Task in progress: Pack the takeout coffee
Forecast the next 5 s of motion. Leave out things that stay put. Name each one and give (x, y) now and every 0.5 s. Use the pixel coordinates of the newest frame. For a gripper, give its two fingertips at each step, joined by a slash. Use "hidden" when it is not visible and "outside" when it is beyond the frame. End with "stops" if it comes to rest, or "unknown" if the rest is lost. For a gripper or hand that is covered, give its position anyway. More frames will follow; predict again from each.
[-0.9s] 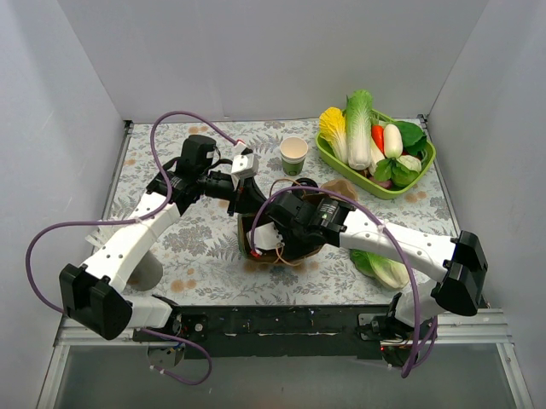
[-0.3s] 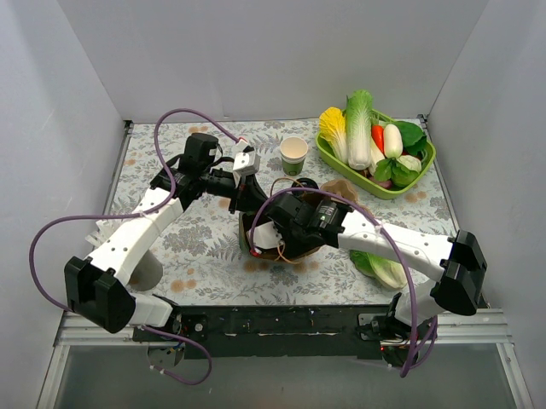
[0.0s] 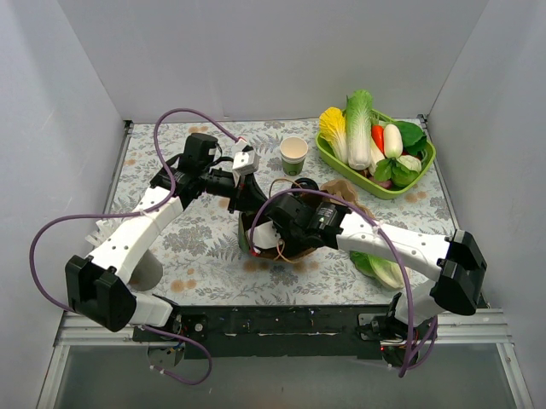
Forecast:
green paper bag: (280, 228) (278, 222) (277, 217) (276, 214) (275, 211) (275, 209) (275, 210) stops
robot's left gripper: (272, 208)/(272, 209) (271, 201)/(271, 204) (266, 174)/(272, 191) (226, 136)/(240, 150) (220, 135)/(232, 149) (222, 140)/(233, 153) (220, 142)/(233, 153) (155, 148)/(181, 155) (82, 193)/(106, 196) (99, 205)/(114, 206) (109, 213)/(119, 214)
robot's right gripper: (300, 234)/(291, 209) (301, 230)/(294, 205) (298, 222)/(293, 198) (293, 215)/(290, 192) (289, 216)/(288, 190) (280, 195)/(284, 166) (274, 172)/(285, 141) (278, 144)/(298, 114) (263, 164)/(279, 137) (263, 172)/(278, 145) (265, 174)/(279, 147)

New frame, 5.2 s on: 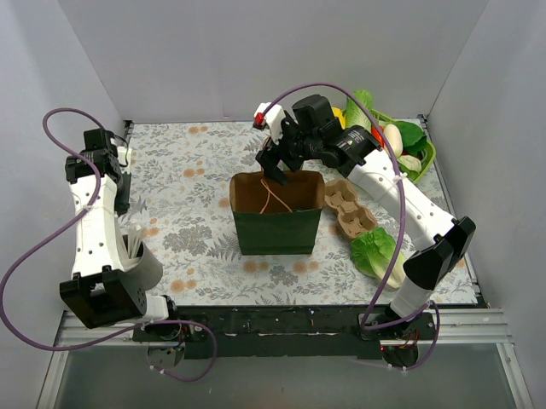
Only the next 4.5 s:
green paper bag: (276, 213) (276, 213) (276, 213) (276, 213) (276, 213) (276, 213) (276, 213) (276, 211) (276, 205) (276, 199)
white wrapped straw: (125, 248) (125, 248) (125, 248) (125, 248) (125, 231) (128, 192) (132, 154) (185, 144) (207, 151) (229, 158)
robot's left gripper: (108, 214)/(117, 215) (107, 216)/(115, 217) (106, 217)/(114, 218) (109, 223)/(115, 224) (112, 222)/(114, 222) (98, 188)/(100, 188) (110, 132)/(112, 132) (162, 111)/(163, 111) (178, 111)/(179, 112) (199, 116)/(201, 116)
robot's right gripper: (265, 174)/(280, 147) (265, 175)/(280, 147) (265, 175)/(280, 147) (265, 174)/(280, 147) (265, 175)/(280, 147) (265, 176)/(279, 149) (265, 164)/(282, 137) (288, 127)/(312, 102) (294, 126)/(319, 101) (288, 134)/(311, 109)

